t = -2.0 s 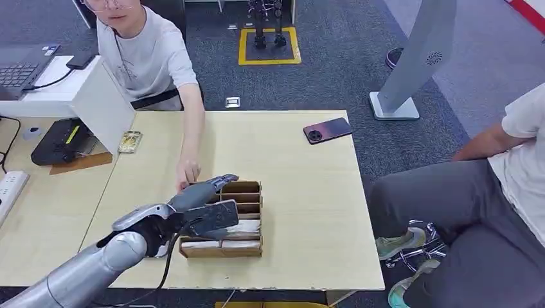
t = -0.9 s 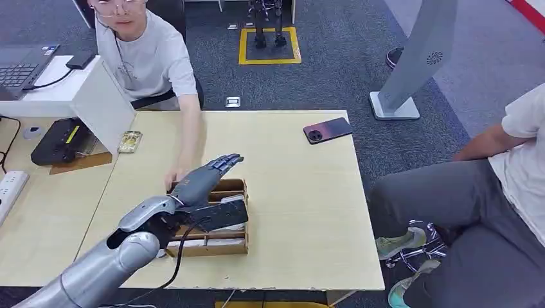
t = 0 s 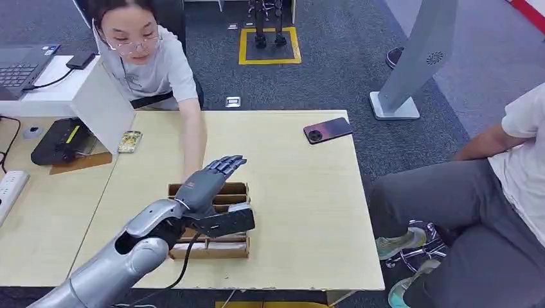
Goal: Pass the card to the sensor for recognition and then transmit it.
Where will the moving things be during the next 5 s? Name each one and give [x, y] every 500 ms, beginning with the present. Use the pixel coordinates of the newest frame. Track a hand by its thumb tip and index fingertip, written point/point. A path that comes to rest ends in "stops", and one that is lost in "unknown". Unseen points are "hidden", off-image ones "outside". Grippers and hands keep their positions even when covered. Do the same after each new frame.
wooden compartment organizer: [209, 220] [209, 221] [209, 223] [210, 225] [210, 226] [210, 226] [209, 228] [208, 233] [204, 248] [204, 238] [205, 221]
five-fingered robot hand: [223, 207]/[247, 161] [223, 209]/[247, 162] [223, 211]/[247, 165] [223, 213]/[246, 167] [223, 216]/[246, 170] [223, 220]/[246, 173] [226, 217]/[243, 185] [228, 213]/[240, 197] [227, 207]/[234, 205] [229, 206]/[239, 199] [232, 207]/[246, 190]
human hand on the right: [181, 193]/[189, 201] [181, 195]/[189, 202] [181, 196]/[189, 204] [177, 192]/[186, 203] [172, 192]/[181, 203] [169, 198]/[175, 203] [168, 199]/[174, 203] [165, 200]/[171, 204] [156, 202]/[163, 206] [157, 200]/[163, 204] [160, 197]/[166, 200]

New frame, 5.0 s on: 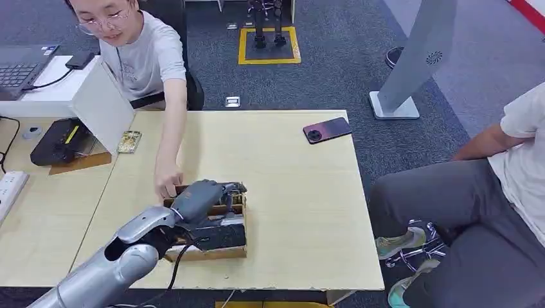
wooden compartment organizer: [205, 221] [205, 191] stops
gold printed card: [129, 141] [129, 141] [128, 126] hidden hidden [221, 212] stops
gold printed card: hidden hidden [129, 141] [129, 141] [129, 141] [129, 141] [131, 136] [164, 185] hidden hidden hidden
five-fingered robot hand: [232, 207]/[246, 190] [226, 220]/[253, 171] [217, 207]/[244, 155] [207, 202]/[230, 145] [196, 199]/[218, 141] [187, 196]/[205, 135] [186, 202]/[199, 144] [167, 216]/[187, 159] [170, 222]/[194, 168] [186, 227]/[211, 176] [197, 238]/[220, 189]
human hand on the right: [160, 197]/[166, 200] [132, 138]/[138, 146] [123, 122]/[128, 129] [177, 184]/[185, 192] [202, 213]/[215, 225] [148, 155]/[154, 167] [130, 127]/[135, 134] [144, 179]/[158, 188] [157, 207]/[171, 216] [165, 220]/[174, 228] [168, 172]/[174, 177]

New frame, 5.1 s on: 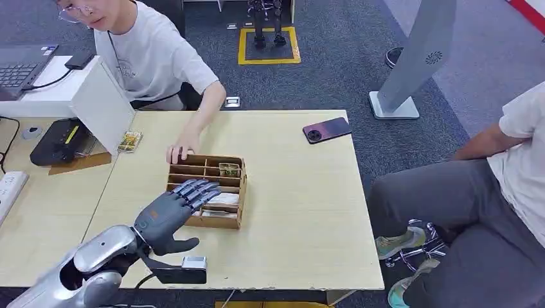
wooden compartment organizer: [206, 191] [210, 200] [217, 206] [217, 208] stops
gold printed card: [221, 212] [228, 221] [234, 228] [235, 230] [235, 230] [235, 230] [235, 230] [235, 231] stops
five-fingered robot hand: [198, 241]/[221, 191] [205, 239]/[226, 191] [211, 244]/[231, 196] [215, 252]/[235, 203] [216, 254]/[235, 205] [221, 256]/[239, 206] [227, 257]/[244, 206] [235, 258]/[251, 205] [239, 256]/[252, 204] [240, 252]/[252, 201] [238, 248]/[250, 199]
human hand on the right: [169, 159]/[174, 163] [171, 163]/[186, 173] [185, 170]/[194, 179] [187, 173]/[196, 181] stops
onlooker's human hand: outside outside outside outside outside outside [534, 173]/[543, 186] [525, 176]/[539, 190] [520, 181]/[534, 195] stops

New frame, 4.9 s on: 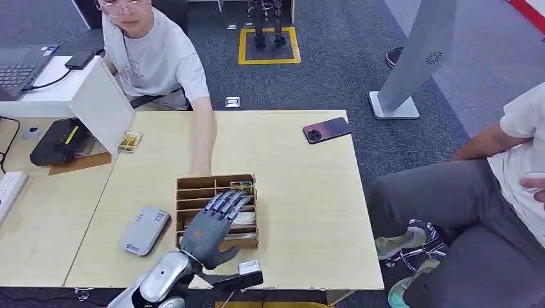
wooden compartment organizer: [217, 212] [217, 212] [217, 212] [217, 212] [217, 213] [219, 219] [218, 223] [218, 222] [218, 220] [220, 217] [226, 218]
gold printed card: [237, 234] [237, 234] [237, 234] [237, 234] [237, 234] hidden hidden hidden [236, 247] [234, 244] [238, 246]
gold printed card: [195, 227] hidden hidden hidden hidden hidden [196, 239] [196, 238] [196, 237] [195, 234] hidden
five-fingered robot hand: [238, 248]/[250, 199] [238, 248]/[250, 199] [238, 248]/[250, 199] [238, 248]/[250, 199] [238, 245]/[248, 206] [242, 236]/[247, 231] [243, 237]/[249, 229] [243, 249]/[253, 215] [246, 260]/[259, 205] [244, 259]/[256, 202] [223, 240]/[230, 184]

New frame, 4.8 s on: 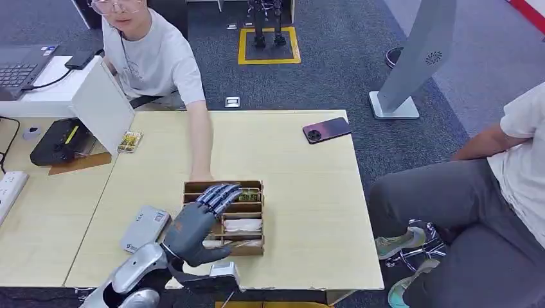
gold printed card: hidden [209, 237] [209, 237] [208, 236] [205, 235] [200, 229] [200, 229] [200, 229] [200, 229] hidden hidden
black smartphone: hidden hidden hidden hidden hidden hidden hidden hidden hidden [122, 83] [139, 82]
five-fingered robot hand: [232, 249]/[242, 191] [210, 226]/[213, 173] [204, 223]/[205, 170] [196, 219]/[195, 164] [183, 236]/[175, 176] [176, 287]/[175, 225] [179, 290]/[184, 232] [194, 279]/[199, 225] [205, 270]/[208, 218] [217, 264]/[217, 211] [225, 258]/[222, 206]
human hand on the right: [188, 181]/[198, 190] [192, 183]/[202, 191] [191, 182]/[202, 191] [191, 182]/[202, 190] [188, 181]/[200, 190] [190, 176]/[200, 185] [189, 174]/[200, 183] [187, 164]/[199, 173] [186, 156]/[199, 167] stops
human hand on the left: outside outside outside outside outside outside outside outside outside [117, 76]/[112, 80] [136, 76]/[130, 82]

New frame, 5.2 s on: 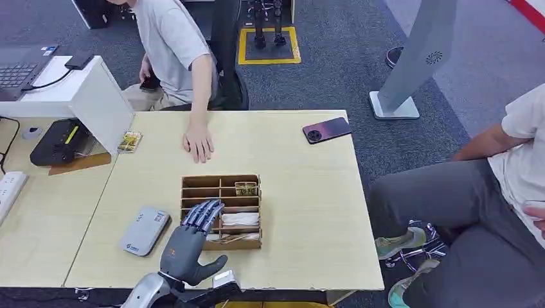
gold printed card: [232, 238] [232, 238] [232, 238] [232, 238] [232, 238] [232, 238] [232, 238] [231, 238] [222, 230] [188, 183] [133, 130]
black smartphone: [151, 82] [163, 80] stops
five-fingered robot hand: [227, 258]/[223, 205] [229, 258]/[226, 206] [230, 258]/[227, 207] [232, 258]/[228, 207] [232, 259]/[228, 208] [232, 257]/[230, 209] [229, 248]/[232, 218] [226, 240]/[230, 234] [219, 231]/[222, 224] [183, 182]/[187, 175] [124, 128]/[130, 119]
human hand on the right: [186, 151]/[196, 163] [178, 131]/[181, 135] [162, 84]/[161, 86] [146, 37]/[141, 37] [137, 10]/[131, 9] [145, 13]/[139, 12] [144, 13]/[139, 12] [144, 17]/[139, 17] [139, 30]/[134, 32] [138, 50]/[133, 53] [145, 94]/[164, 121]
human hand on the left: [148, 77]/[141, 83] [161, 78]/[154, 81] [158, 79]/[151, 83] [154, 79]/[148, 85] [152, 80]/[146, 87] [156, 83]/[152, 89] [174, 90]/[170, 97] [174, 91]/[172, 99] [175, 92]/[173, 100] [175, 94]/[172, 100] [172, 92]/[168, 100]

